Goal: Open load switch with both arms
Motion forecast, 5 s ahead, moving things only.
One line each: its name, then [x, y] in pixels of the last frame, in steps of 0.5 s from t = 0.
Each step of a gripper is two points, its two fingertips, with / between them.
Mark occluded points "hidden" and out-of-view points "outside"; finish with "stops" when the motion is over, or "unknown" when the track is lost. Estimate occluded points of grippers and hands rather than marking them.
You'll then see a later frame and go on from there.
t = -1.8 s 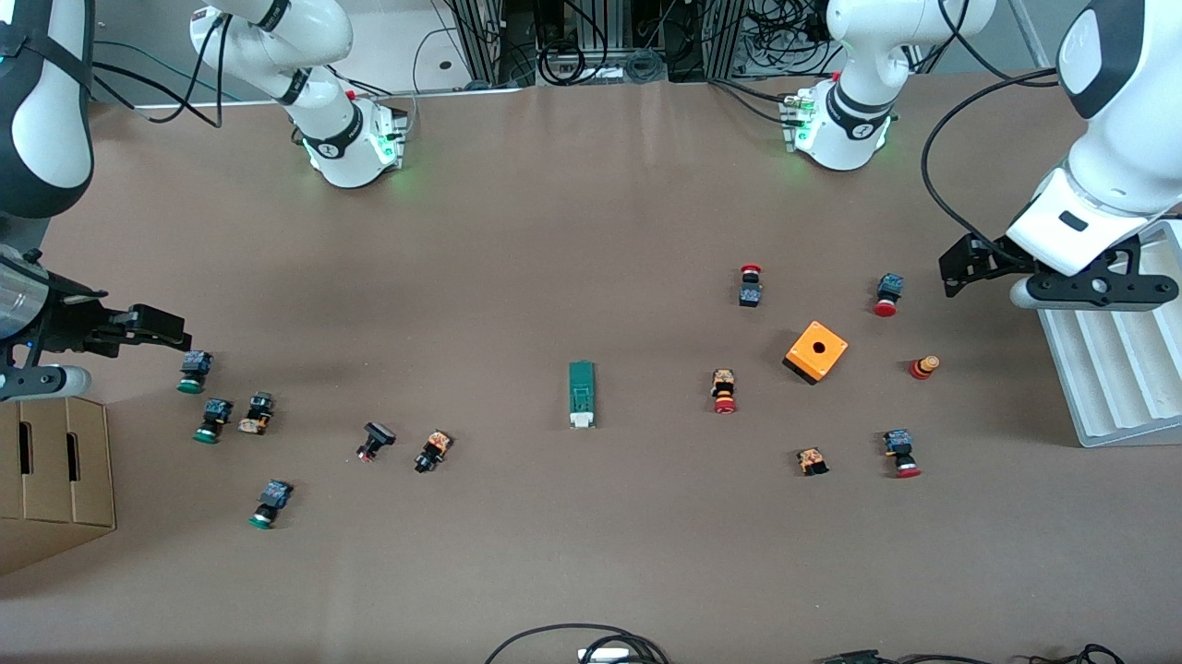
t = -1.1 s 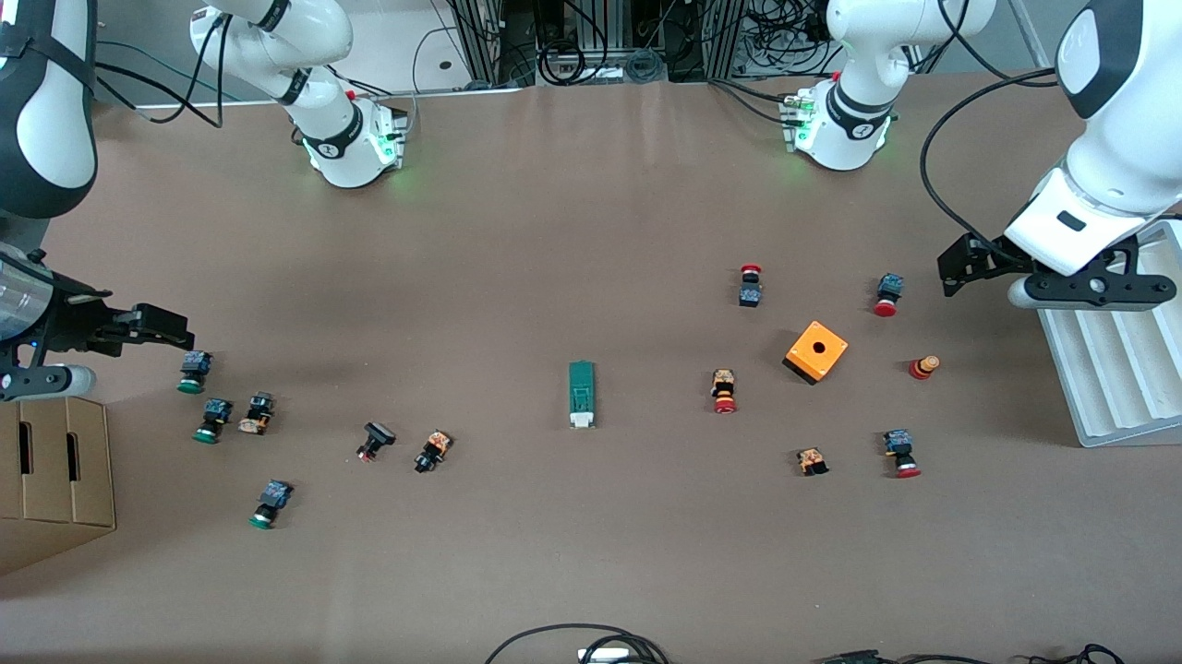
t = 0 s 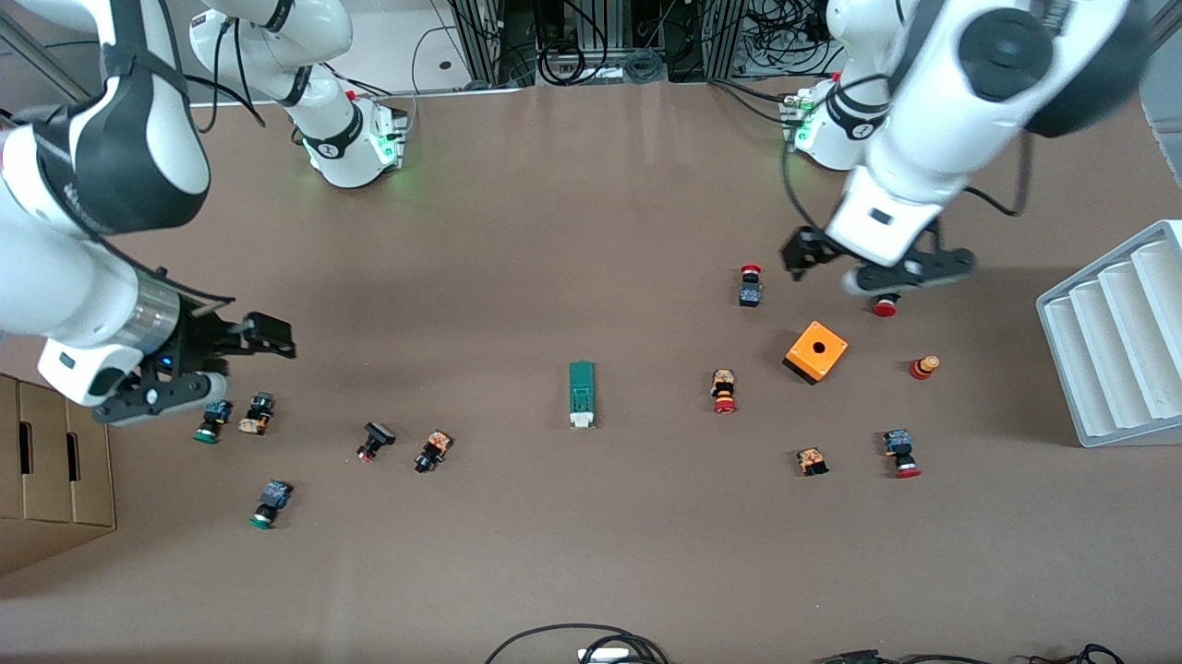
robot's left gripper: [796, 275]/[861, 263] [699, 299]/[759, 282] [620, 319]/[674, 302] [571, 324]/[622, 314] [551, 329]/[600, 325] [550, 340]/[597, 333] [562, 374]/[608, 368] [557, 379]/[603, 374] stops
robot's right gripper: [230, 371]/[292, 354] [258, 389]/[314, 375] [266, 406]/[328, 390] [269, 418]/[330, 414] [305, 421]/[367, 416] [308, 425]/[370, 411] [343, 419]/[400, 408] [370, 418]/[427, 407] [385, 414]/[441, 402] [400, 414]/[454, 399] [432, 438]/[474, 399]

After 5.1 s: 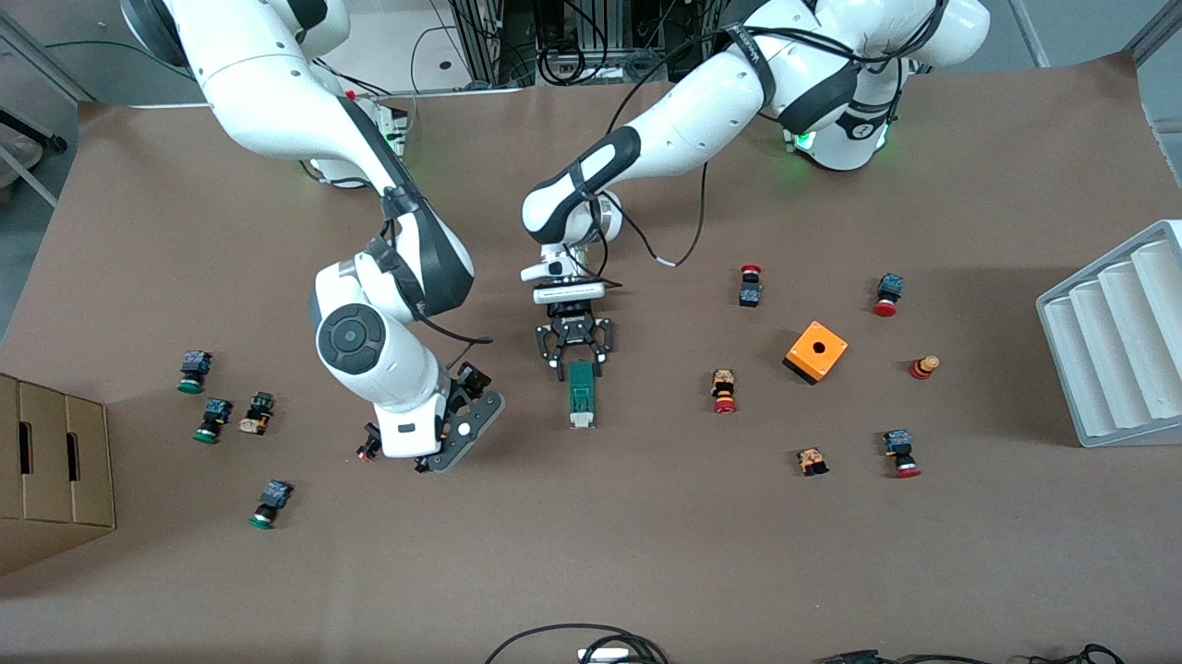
robot's right gripper: [439, 442]/[478, 400] [485, 445]/[514, 398] [517, 434]/[539, 386] [531, 448]/[550, 399] [549, 453]/[565, 406] [567, 448]/[580, 402] [568, 443]/[578, 397] [566, 442]/[576, 397] [570, 440]/[579, 396] [579, 435]/[587, 392] [579, 434]/[587, 393]

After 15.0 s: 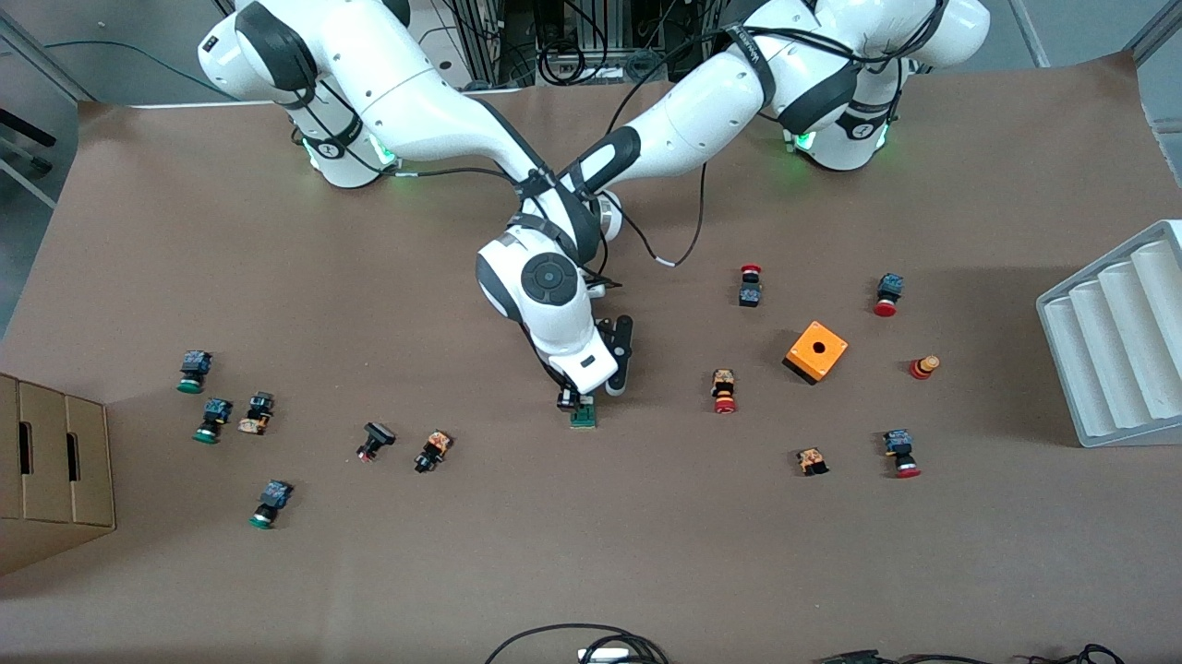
robot's right gripper: [574, 402]/[578, 372] [573, 396]/[578, 366] [572, 393]/[577, 364] [573, 388]/[577, 359] [574, 385]/[578, 357] [575, 382]/[579, 354] [575, 380]/[578, 353] stops

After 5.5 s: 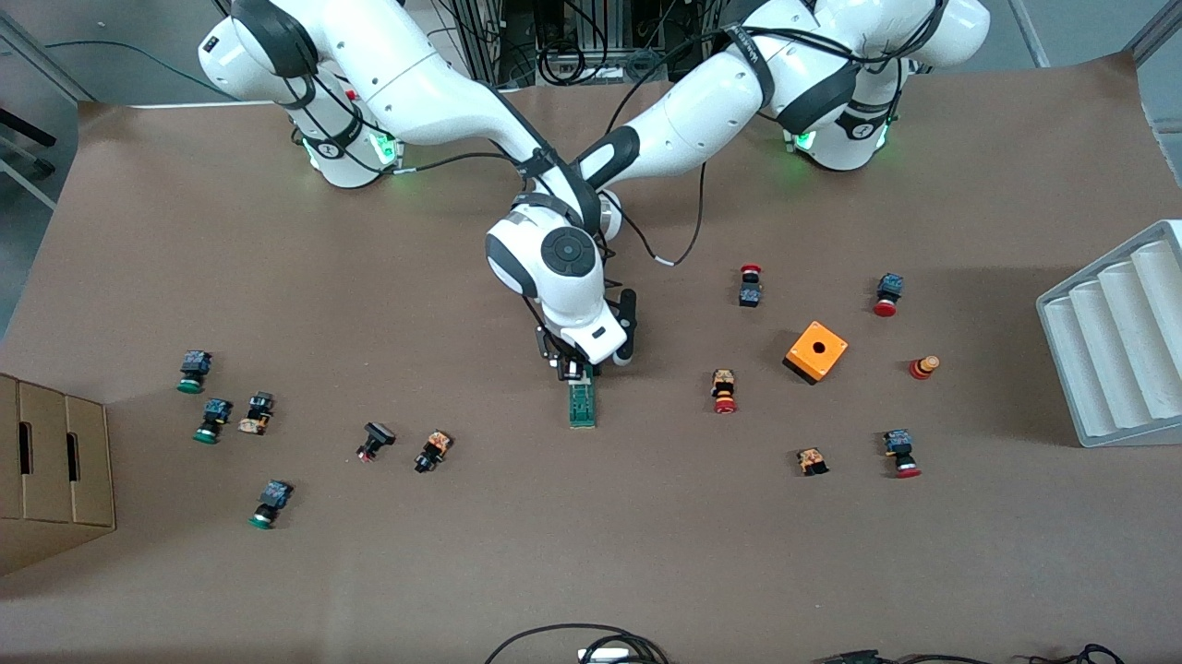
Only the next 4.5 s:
robot's right gripper: [575, 371]/[577, 351] [574, 370]/[577, 352] [574, 370]/[576, 352] [574, 370]/[576, 352] [574, 370]/[576, 352] [574, 377]/[578, 348] [567, 391]/[579, 344] [552, 403]/[576, 355] [504, 422]/[539, 374] [433, 452]/[481, 407]

